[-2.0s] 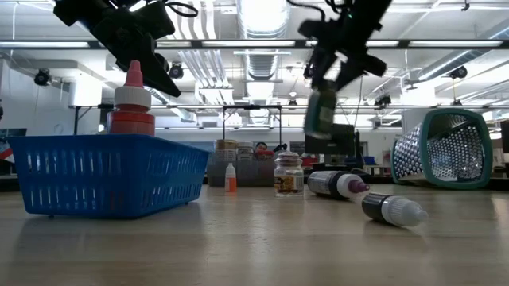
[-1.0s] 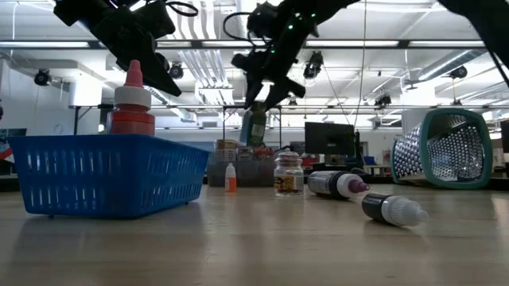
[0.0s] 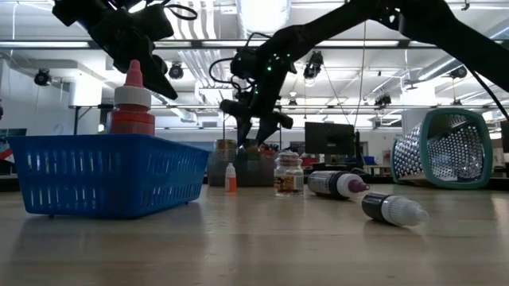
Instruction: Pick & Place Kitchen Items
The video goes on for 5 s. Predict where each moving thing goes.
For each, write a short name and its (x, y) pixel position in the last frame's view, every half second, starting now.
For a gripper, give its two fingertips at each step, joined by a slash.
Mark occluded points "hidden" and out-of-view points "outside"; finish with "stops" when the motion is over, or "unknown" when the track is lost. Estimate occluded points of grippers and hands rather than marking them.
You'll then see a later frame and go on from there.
robot's left gripper: (175, 97)/(169, 90) (175, 97)/(169, 90) (167, 103)/(160, 97) (160, 103)/(151, 97) (156, 82)/(147, 75) (138, 83)/(127, 74) (166, 71)/(159, 63) (200, 112)/(191, 110) (219, 139)/(216, 139) (226, 158)/(226, 160) (227, 169)/(229, 170)
robot's right gripper: (240, 144)/(253, 147) (237, 144)/(254, 147) (246, 111)/(259, 114) (295, 55)/(299, 58) (359, 4)/(360, 6) (394, 38)/(394, 38) (381, 38)/(381, 38) (390, 41)/(390, 41) (399, 53)/(399, 53) stops

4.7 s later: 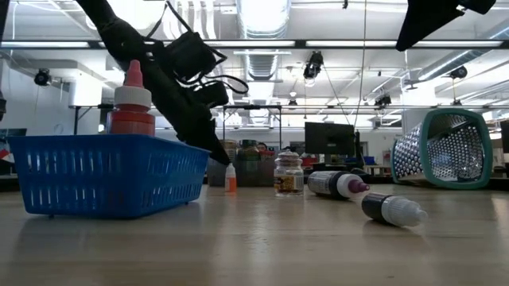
small orange dropper bottle: (231, 180) (231, 180) (231, 180) (231, 180) (204, 133) (177, 86) hidden hidden hidden hidden hidden
robot's left gripper: (227, 162)/(228, 162) (231, 170)/(233, 171) (231, 170)/(232, 171) (231, 171)/(232, 171) (222, 141)/(222, 140) (179, 79)/(175, 74) (162, 85)/(155, 81) (171, 136)/(164, 135) (173, 164)/(166, 165) (175, 167)/(168, 168) (178, 167)/(171, 168)
robot's right gripper: (399, 51)/(399, 51) (399, 53)/(399, 53) (401, 59)/(401, 59) stops

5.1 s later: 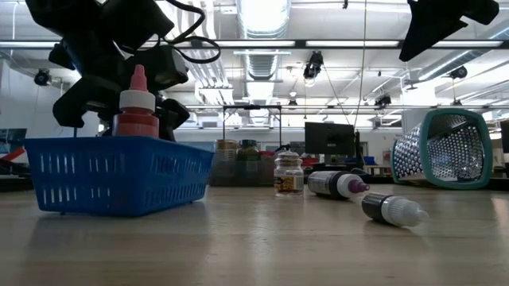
robot's left gripper: (178, 167)/(171, 168) (178, 152)/(166, 153) (155, 84)/(142, 78) (110, 48)/(99, 42) (98, 53)/(87, 49) (67, 57)/(54, 52) (32, 47)/(20, 42) (35, 60)/(23, 57) (61, 47)/(52, 43) (73, 51)/(66, 48) (79, 43)/(73, 38)
robot's right gripper: (402, 61)/(402, 61) (404, 62)/(404, 62) (403, 62)/(403, 62) (403, 62)/(403, 62) (384, 56)/(384, 56) (380, 55)/(380, 55) (382, 60)/(384, 61) (384, 69)/(396, 80) (378, 86)/(401, 103) (453, 88)/(466, 105) outside

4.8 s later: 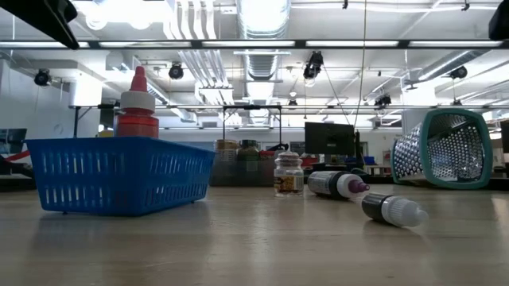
small dark dropper bottle: hidden hidden hidden hidden hidden hidden (278, 99) (207, 101) hidden hidden hidden
robot's left gripper: (77, 45)/(71, 41) (81, 38)/(75, 32) (81, 39)/(75, 33) (81, 39)/(75, 33) (81, 39)/(75, 33) (81, 39)/(75, 33) (81, 39)/(75, 34) (82, 50)/(75, 46) stops
robot's right gripper: outside outside outside outside outside outside (255, 85)/(256, 89) (195, 105)/(197, 107) (170, 155)/(174, 157) (173, 179)/(177, 180) (176, 186)/(182, 187)

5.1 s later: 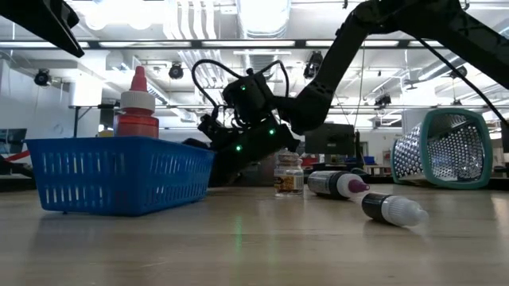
robot's left gripper: (82, 53)/(76, 49) (82, 53)/(76, 49) (80, 53)/(74, 49) (82, 52)/(75, 49) (104, 59)/(100, 56) (144, 78)/(135, 76) (177, 116)/(169, 115) (185, 153)/(175, 153) (186, 168)/(178, 168) (188, 174)/(180, 175) (188, 175)/(183, 176)
robot's right gripper: (176, 187)/(183, 188) (170, 167)/(180, 169) (188, 100)/(197, 105) (255, 30)/(257, 36) (331, 18)/(331, 18) (403, 34)/(403, 34) (443, 66)/(443, 66) (445, 77)/(445, 77) stops

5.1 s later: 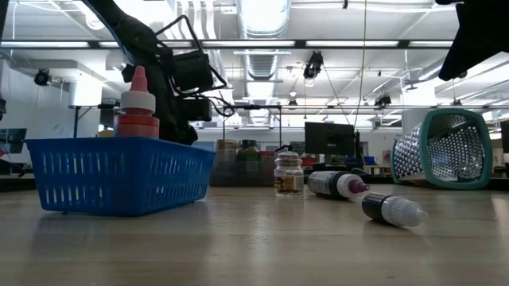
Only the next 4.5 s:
robot's left gripper: (187, 176)/(183, 176) (184, 177)/(180, 177) (183, 175)/(180, 176) (176, 97)/(170, 92) (156, 74)/(143, 71) (156, 111)/(143, 111) (161, 144)/(149, 145) (157, 172)/(144, 174) (159, 176)/(145, 178) (158, 158)/(140, 158)

